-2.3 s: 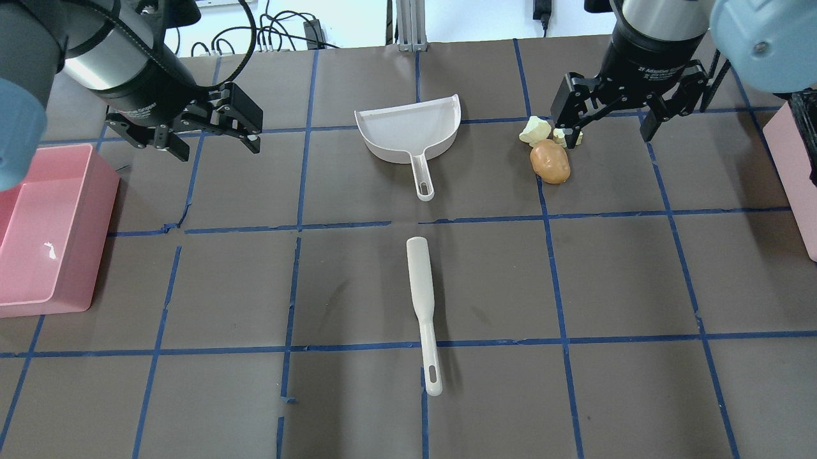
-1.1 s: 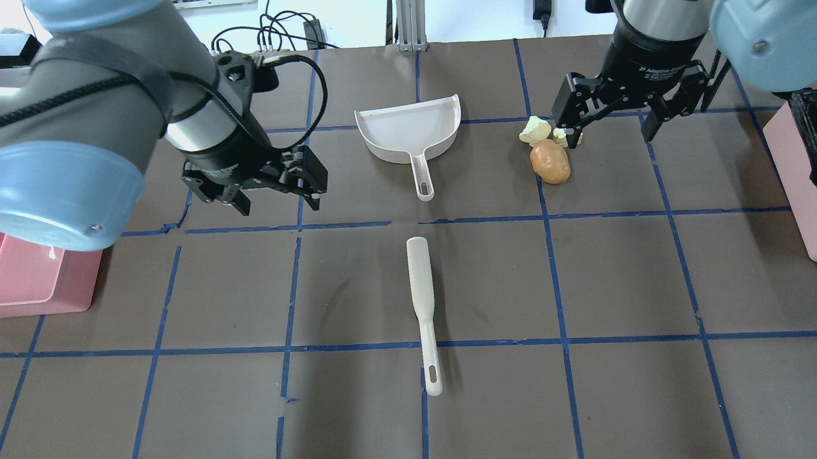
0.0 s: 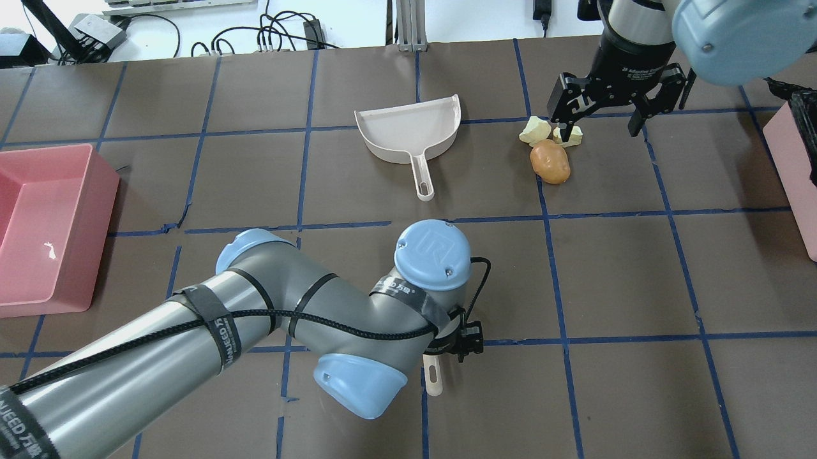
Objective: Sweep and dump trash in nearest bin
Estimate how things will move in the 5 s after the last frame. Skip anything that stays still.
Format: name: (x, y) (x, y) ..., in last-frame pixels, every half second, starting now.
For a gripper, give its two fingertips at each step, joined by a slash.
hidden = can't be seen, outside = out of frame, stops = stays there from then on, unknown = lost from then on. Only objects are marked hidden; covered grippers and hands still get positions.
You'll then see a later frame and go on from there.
white hand brush: (424, 311) (424, 311) (424, 311) (424, 311) (421, 308) (410, 298) (366, 240) (300, 164) (263, 131) stops
robot's left gripper: (403, 358)/(456, 355) (408, 368)/(455, 366) (414, 367)/(450, 366) (417, 366)/(447, 365) (425, 365)/(440, 364) (413, 355)/(429, 353) (368, 315)/(386, 313) (284, 218)/(304, 216) (242, 190)/(263, 189) stops
robot's right gripper: (565, 138)/(628, 134) (562, 132)/(623, 127) (562, 130)/(623, 126) (562, 130)/(623, 126) (561, 132)/(622, 127) (565, 127)/(627, 123) (571, 114)/(632, 111) (548, 113)/(606, 108) (485, 136)/(537, 127) (430, 161)/(478, 156) (406, 172)/(452, 170)

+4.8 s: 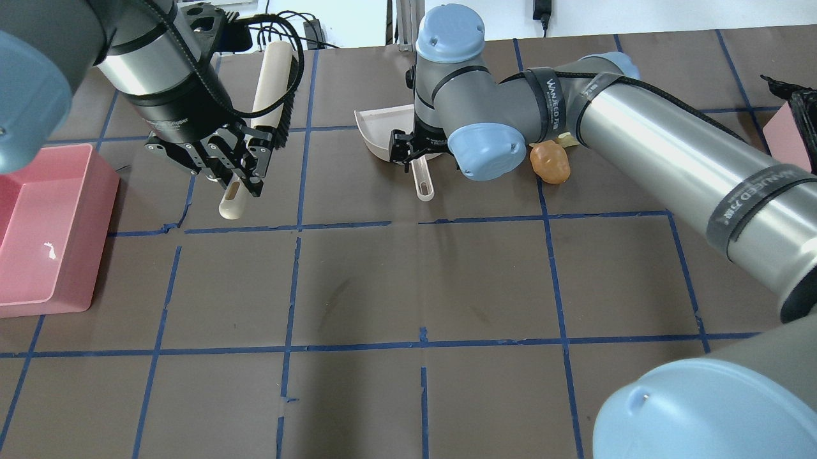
white dustpan: (411, 136) (411, 136) (411, 136) (412, 133) (414, 125) (428, 117) (501, 110) (574, 103) (634, 110) (658, 141) (649, 147)
robot's right gripper: (409, 169)/(456, 167) (401, 177)/(445, 175) (403, 191)/(443, 189) (412, 192)/(435, 191) (416, 188)/(432, 187) (437, 169)/(454, 167) (532, 141)/(548, 136) (662, 124)/(674, 114) (739, 130)/(743, 117) (767, 144)/(764, 131) (753, 143)/(749, 129)

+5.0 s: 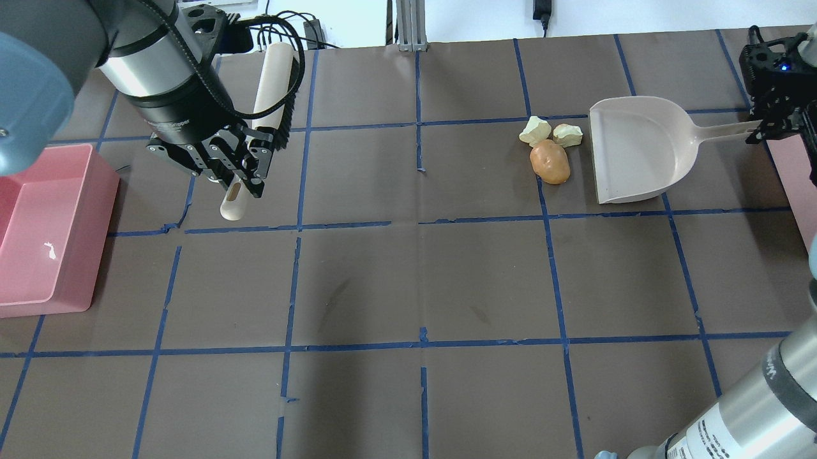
white hand brush: (262, 129) (262, 130) (269, 135) (348, 140) (418, 136) (485, 132) (518, 146) (531, 164) (548, 173) (566, 178) (597, 177)
white dustpan: (650, 147) (639, 147) (640, 144) (638, 140) (635, 140) stops
brown potato: (550, 162) (550, 162) (550, 162) (550, 162) (550, 162) (550, 162) hidden hidden hidden hidden (605, 134)
robot's left gripper: (239, 190)/(259, 191) (240, 192)/(260, 192) (251, 196)/(270, 196) (338, 200)/(356, 199) (438, 195)/(455, 192) (511, 181)/(525, 174) (537, 195)/(549, 187) (554, 217)/(567, 210) (571, 234)/(583, 227) (583, 227)/(595, 221) (601, 224)/(615, 220)
robot's right gripper: (754, 143)/(751, 129) (737, 141)/(733, 128) (737, 138)/(733, 125) (737, 133)/(733, 120) (728, 135)/(725, 122) stops

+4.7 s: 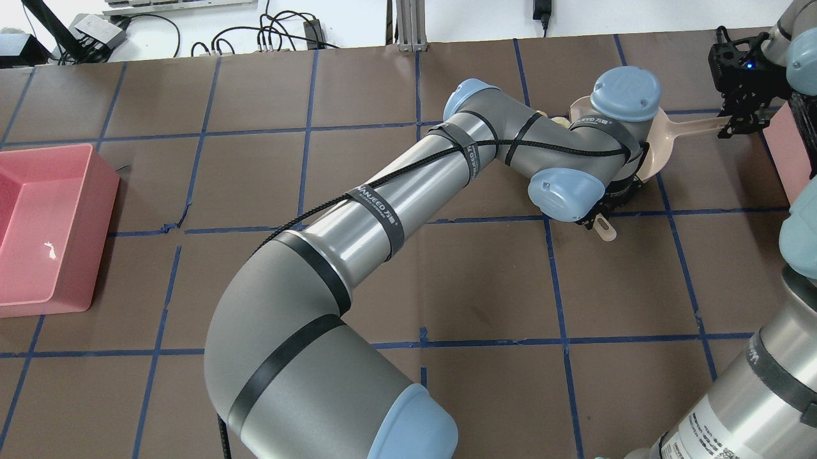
white hand brush: (576, 173) (609, 180) (632, 191) (593, 155) (537, 116) (517, 117) (545, 138) (592, 162) (616, 175) (612, 173) (577, 172)
brown potato: hidden (608, 133) (629, 125) hidden (615, 130) (610, 128) hidden hidden hidden hidden hidden
robot's left gripper: (588, 224)/(601, 219) (610, 229)/(625, 226) (621, 241)/(637, 243) (604, 223)/(620, 225) (531, 158)/(545, 156) (505, 163)/(518, 161) (531, 184)/(544, 183) (586, 214)/(601, 214) (611, 226)/(626, 227) (607, 223)/(623, 224) (582, 223)/(598, 225)

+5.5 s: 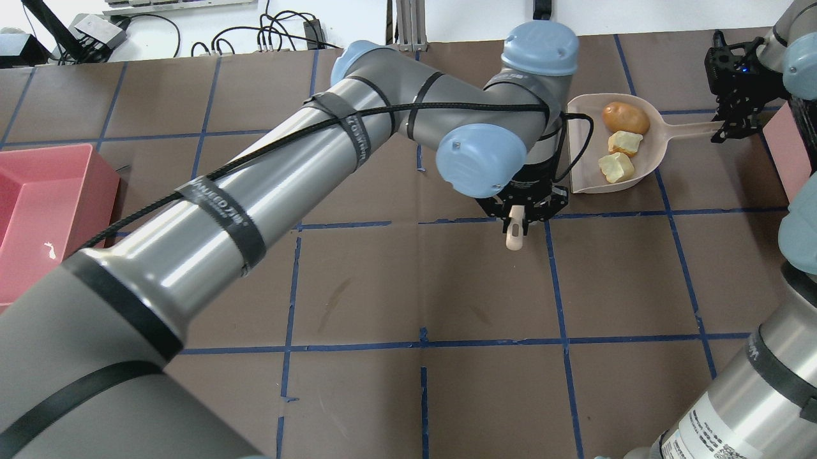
white hand brush: (521, 172) (474, 225) (428, 277) (415, 294) (417, 295) (420, 290) stops
white dustpan: (623, 142) (648, 121) (673, 100) (740, 85) (798, 100) hidden hidden hidden hidden hidden hidden
brown potato: (625, 119) (655, 98) (685, 78) (760, 63) hidden hidden hidden hidden hidden hidden hidden
pale yellow bread chunk: (617, 167) (638, 146) (660, 126) (728, 113) hidden hidden hidden hidden hidden hidden hidden
pale yellow bread chunk: (625, 143) (652, 123) (678, 104) (753, 91) hidden hidden hidden hidden hidden hidden hidden
robot's left gripper: (508, 230)/(523, 231) (444, 284)/(460, 285) (407, 338)/(422, 338) (404, 346)/(419, 346) (406, 347)/(421, 347) (412, 340)/(427, 338) stops
robot's right gripper: (717, 142)/(715, 130) (725, 142)/(724, 129) (770, 129)/(771, 115) outside outside outside outside outside outside outside outside

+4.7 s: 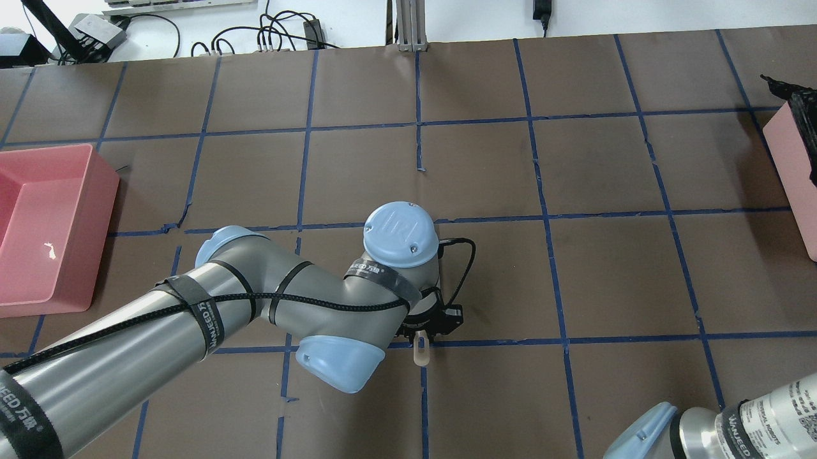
white dustpan: hidden hidden hidden hidden (770, 60) (719, 51) (645, 52) (575, 64) (514, 81) (460, 101) (428, 113)
robot's left gripper: (413, 337)/(430, 337) (413, 337)/(430, 337) (407, 336)/(436, 335) (405, 328)/(439, 327) (385, 266)/(429, 263) (312, 214)/(365, 212) (234, 184)/(298, 184) (230, 160)/(295, 162) (222, 146)/(285, 155) (220, 150)/(282, 160) (221, 152)/(284, 161)
robot's right gripper: outside outside outside outside outside outside (737, 83)/(748, 69) (646, 107)/(660, 97) (557, 130)/(573, 123) (485, 152)/(501, 148) (442, 168)/(458, 165)

